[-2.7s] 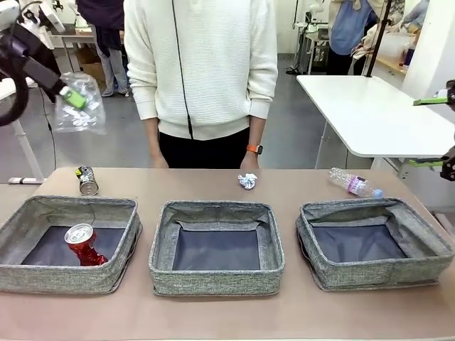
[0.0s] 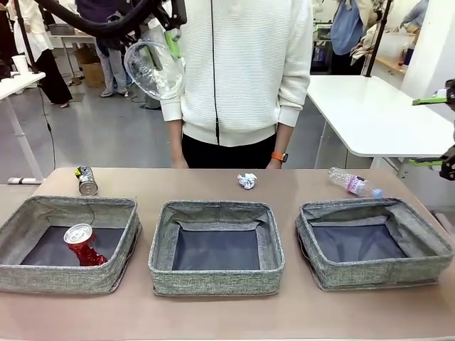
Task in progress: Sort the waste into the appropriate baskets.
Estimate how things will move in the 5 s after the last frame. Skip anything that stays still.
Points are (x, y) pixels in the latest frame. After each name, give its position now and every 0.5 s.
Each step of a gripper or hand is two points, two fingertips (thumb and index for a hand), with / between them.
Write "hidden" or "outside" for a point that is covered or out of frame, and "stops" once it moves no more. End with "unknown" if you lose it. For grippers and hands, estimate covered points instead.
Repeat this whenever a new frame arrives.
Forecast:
clear plastic cup: (156, 64) (154, 63) (163, 65) (196, 92) (237, 85) (237, 81) stops
hand on the right: (264, 175)/(267, 183) (264, 175)/(267, 183) (263, 175)/(266, 183) (262, 174)/(265, 183) (262, 174)/(264, 183) (261, 173)/(264, 182) (260, 173)/(263, 182) (259, 173)/(262, 182) (257, 161)/(258, 169) (266, 149)/(268, 158) (297, 149)/(314, 162)
robot's left gripper: (169, 61)/(152, 72) (178, 60)/(160, 72) (185, 61)/(165, 69) (214, 93)/(188, 95) (248, 87)/(223, 92) (247, 81)/(222, 86) stops

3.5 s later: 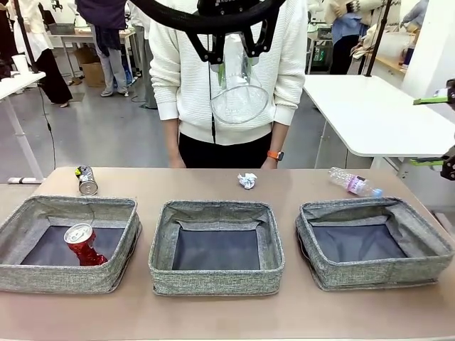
clear plastic cup: (239, 81) (238, 81) (238, 81) (239, 81) (238, 81) (252, 80) (315, 152) (342, 189) (345, 203) (349, 216) (352, 230)
hand on the right: (259, 173)/(262, 182) (257, 161)/(258, 169) (266, 149)/(268, 158) (297, 149)/(314, 162) (309, 153)/(339, 168) stops
robot's left gripper: (249, 83)/(224, 88) (249, 83)/(224, 88) (249, 83)/(224, 88) (249, 83)/(224, 88) (249, 83)/(224, 88) (259, 82)/(234, 88) (332, 144)/(307, 151) (368, 170)/(343, 176) (379, 177)/(356, 181) (384, 166)/(354, 172) (389, 162)/(344, 171)
robot's right gripper: (412, 159)/(414, 104) (412, 159)/(414, 104) (412, 159)/(414, 104) (412, 159)/(414, 104) (412, 159)/(414, 104) (417, 163)/(418, 109) outside outside outside outside outside

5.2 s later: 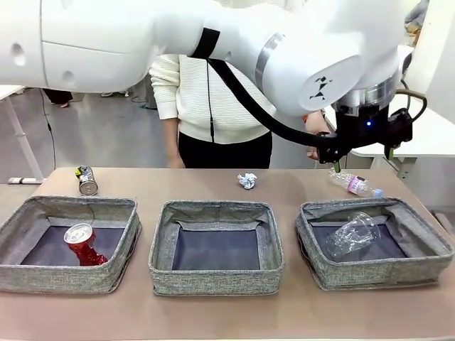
hand on the left: (186, 175)/(181, 183) (178, 175)/(174, 184) (171, 176)/(166, 185) (164, 173)/(160, 182) (166, 175)/(163, 183) (178, 173)/(174, 183) (167, 161)/(166, 170) (156, 149)/(158, 157) (139, 142)/(122, 152) (131, 143)/(101, 154) (133, 145)/(101, 156)
hand on the right: (310, 155)/(338, 170) (282, 166)/(297, 177) (253, 176)/(257, 185) (246, 173)/(250, 181) (249, 174)/(252, 183) (252, 173)/(255, 181) (254, 174)/(257, 182) (257, 175)/(259, 184) stops
robot's left gripper: (390, 158)/(342, 169) (347, 135)/(299, 147) (198, 138)/(159, 158) (100, 138)/(88, 178) (43, 132)/(52, 176) (42, 132)/(50, 176) (42, 133)/(49, 176) (42, 133)/(49, 176) (42, 132)/(49, 176) (42, 132)/(49, 176) (74, 153)/(60, 179)
robot's right gripper: outside outside outside (372, 188)/(387, 138) (364, 176)/(373, 130) stops

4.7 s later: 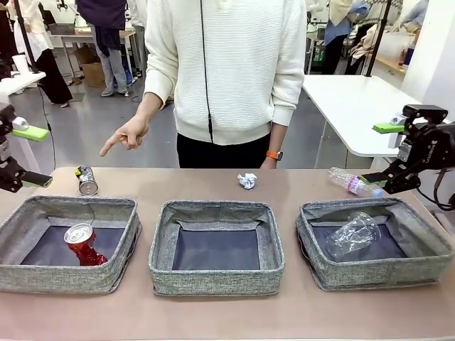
crushed black, silver and yellow can: (86, 181) (86, 181) (86, 181) (86, 181) (86, 181) (86, 181) (86, 181) (86, 182) (78, 173) (68, 163) (19, 202)
hand on the left: (132, 144)/(101, 156) (133, 145)/(101, 156) (133, 146)/(101, 157) (133, 146)/(101, 157) (133, 147)/(102, 158) (133, 148)/(102, 158) (134, 147)/(103, 158) (134, 147)/(104, 158) (134, 147)/(105, 158) (134, 146)/(105, 158) (162, 154)/(166, 158)
robot's left gripper: (43, 135)/(49, 178) (81, 156)/(57, 173) (67, 156)/(34, 174) (87, 166)/(57, 182) (101, 176)/(73, 189) (104, 181)/(78, 194) (103, 182)/(79, 193) (96, 187)/(81, 193) (95, 188)/(82, 193) (82, 171)/(68, 177) (37, 207)/(19, 211)

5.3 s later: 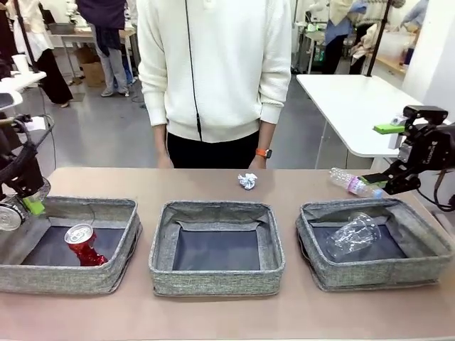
crushed black, silver and yellow can: (21, 205) (44, 178) (195, 114) (202, 86) (214, 55) (226, 23) (228, 29) stops
hand on the left: (173, 173)/(170, 181) (162, 173)/(159, 182) (160, 174)/(156, 183) (168, 174)/(163, 183) (178, 174)/(173, 183) (188, 174)/(184, 183) (188, 174)/(184, 183) (193, 169)/(187, 178) (172, 161)/(156, 172) (152, 154)/(125, 166) (135, 148)/(100, 161)
hand on the right: (247, 174)/(250, 183) (237, 171)/(241, 180) (237, 172)/(240, 180) (244, 173)/(248, 181) (253, 173)/(256, 181) (262, 173)/(264, 182) stops
robot's left gripper: (36, 213)/(17, 217) (61, 189)/(42, 191) (213, 126)/(189, 129) (227, 96)/(203, 98) (229, 81)/(204, 83) (248, 35)/(222, 48) (250, 41)/(224, 53) stops

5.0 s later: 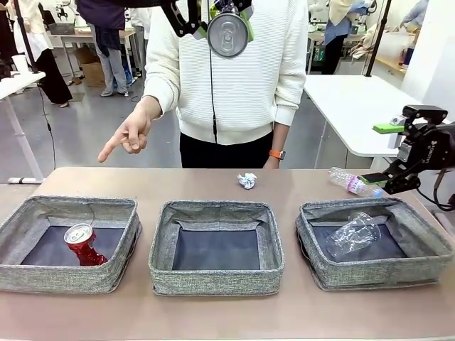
crushed black, silver and yellow can: (227, 29) (199, 49) (82, 132) (75, 174) (67, 215) (61, 249) stops
hand on the left: (135, 148)/(100, 161) (135, 150)/(101, 164) (134, 151)/(101, 165) (134, 151)/(101, 166) (134, 152)/(101, 167) (136, 152)/(107, 167) (148, 150)/(135, 161) (157, 152)/(154, 160) (161, 160)/(158, 169) (166, 169)/(162, 177) (168, 173)/(164, 182)
hand on the right: (262, 173)/(265, 182) (261, 173)/(264, 182) (260, 173)/(263, 182) (260, 174)/(263, 182) (261, 174)/(264, 182) (260, 174)/(263, 182) (255, 174)/(258, 182) (250, 173)/(253, 182) (247, 173)/(251, 182) (244, 173)/(248, 181) (242, 173)/(246, 181)
robot's left gripper: (250, 41)/(224, 53) (235, 53)/(210, 63) (80, 162)/(57, 168) (33, 223)/(10, 232) (46, 218)/(23, 228) (52, 213)/(16, 229) (60, 205)/(17, 226) (83, 138)/(59, 177) (46, 67)/(70, 119) (68, 128)/(82, 166) (54, 106)/(75, 147)

